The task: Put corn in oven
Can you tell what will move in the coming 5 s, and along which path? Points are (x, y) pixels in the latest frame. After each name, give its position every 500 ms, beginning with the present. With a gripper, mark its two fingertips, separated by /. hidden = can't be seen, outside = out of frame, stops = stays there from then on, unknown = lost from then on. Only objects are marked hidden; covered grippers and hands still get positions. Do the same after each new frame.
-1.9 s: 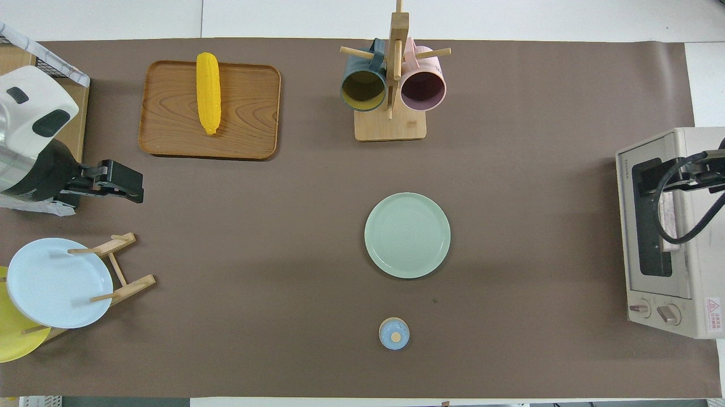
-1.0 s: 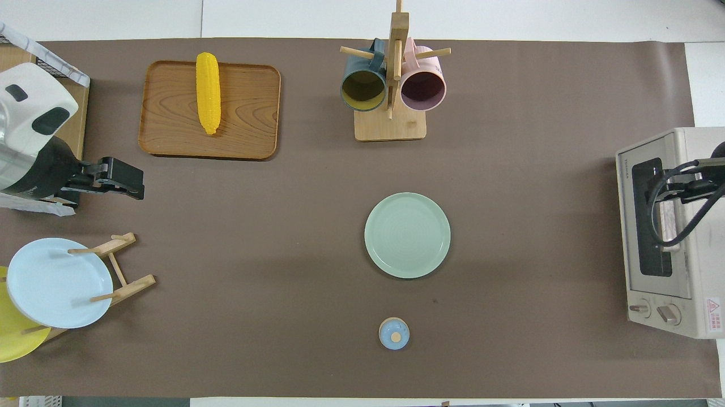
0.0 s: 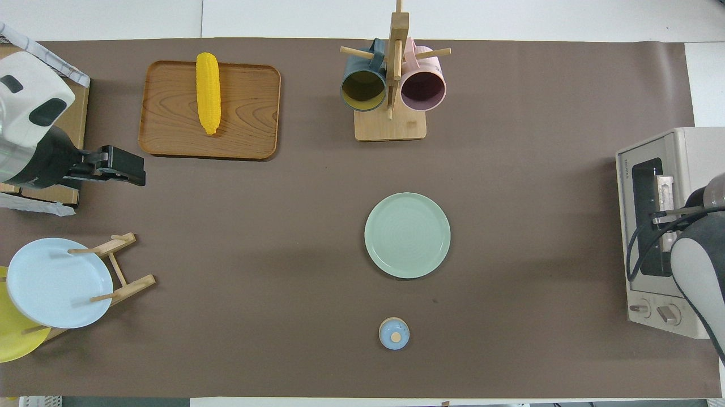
yellow corn cob: (208, 93) (208, 93) (208, 93) (208, 93) (208, 93) (208, 93) (205, 92) (215, 115) (266, 162) (349, 217) (398, 247)
toaster oven door with glass window: (651, 214) (651, 214) (650, 214) (636, 216) (605, 218) (593, 220) stops
robot's left gripper: (135, 176)/(74, 181) (176, 145)/(124, 149) (209, 104)/(166, 109) (218, 77)/(178, 82) (223, 79)/(186, 83) (224, 79)/(188, 82) (217, 81)/(196, 83) (207, 88)/(182, 91) (303, 168)/(276, 172) (380, 218)/(356, 221) (411, 229)/(388, 232)
robot's right gripper: (670, 225)/(669, 225) (679, 231)/(679, 231) (676, 231)/(675, 231) (649, 229)/(649, 229) (572, 223)/(572, 223) (545, 224)/(545, 224) (529, 217)/(529, 217) (576, 201)/(555, 202) (611, 199)/(561, 201) (606, 203)/(556, 205) (604, 204)/(556, 207)

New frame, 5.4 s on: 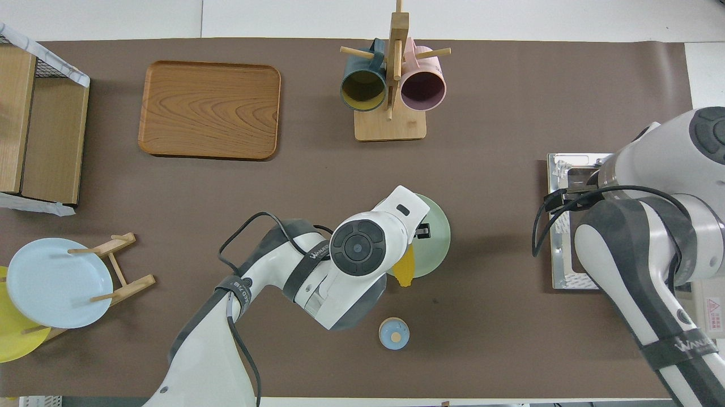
yellow corn cob: (400, 243) (399, 239) (399, 235) (399, 235) (400, 236) (402, 237) (405, 237) (424, 229) (519, 211) (615, 209) hidden
light green plate: (408, 235) (408, 235) (408, 235) (408, 235) (408, 235) (408, 235) (409, 235) (426, 229) (513, 212) (604, 213) (650, 219)
robot's left gripper: (412, 226)/(389, 228) (414, 224)/(382, 228) (392, 202)/(349, 211) (300, 163)/(256, 176) (213, 151)/(164, 161) (166, 189)/(110, 196) (148, 210)/(89, 216) (145, 191)/(84, 197) (149, 195)/(89, 201) stops
robot's right gripper: (604, 204)/(555, 208) (604, 205)/(555, 208) (596, 201)/(548, 204) (519, 206)/(472, 207) (398, 214)/(355, 215) (377, 223)/(353, 225) (380, 231)/(361, 232) (383, 234)/(382, 234) (465, 202)/(464, 203) (548, 216)/(547, 216) (608, 217)/(607, 217)

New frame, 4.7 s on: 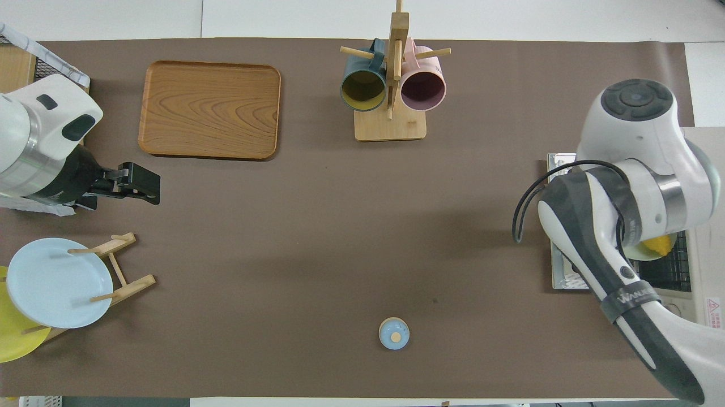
yellow corn cob: (652, 211) hidden hidden hidden (649, 226) (649, 226) (649, 226) (661, 226) hidden hidden hidden
light green plate: (640, 216) (657, 220) hidden hidden (650, 219) (650, 219) (650, 219) (667, 221) hidden (688, 219) (688, 219)
toaster oven door with glass window: (589, 220) (589, 220) (589, 220) (589, 220) (589, 220) (589, 220) (591, 220) (616, 218) (641, 215) (649, 214) (651, 214)
robot's right gripper: (585, 215)/(583, 216) (609, 219)/(607, 219) (610, 222)/(609, 222) (620, 215)/(600, 218) (567, 202)/(566, 202) (535, 212)/(535, 212) (545, 218)/(545, 218) (568, 215)/(568, 215) (649, 210)/(649, 211) (674, 217)/(673, 217) (718, 207)/(708, 209)

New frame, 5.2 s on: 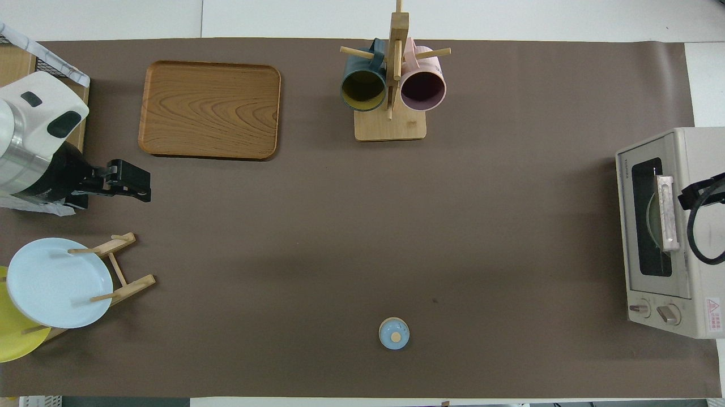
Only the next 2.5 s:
robot's right gripper: (710, 194)/(687, 201) (722, 188)/(667, 201) (720, 186)/(655, 197) (721, 192)/(656, 201) (723, 185)/(657, 194) outside/(660, 189)

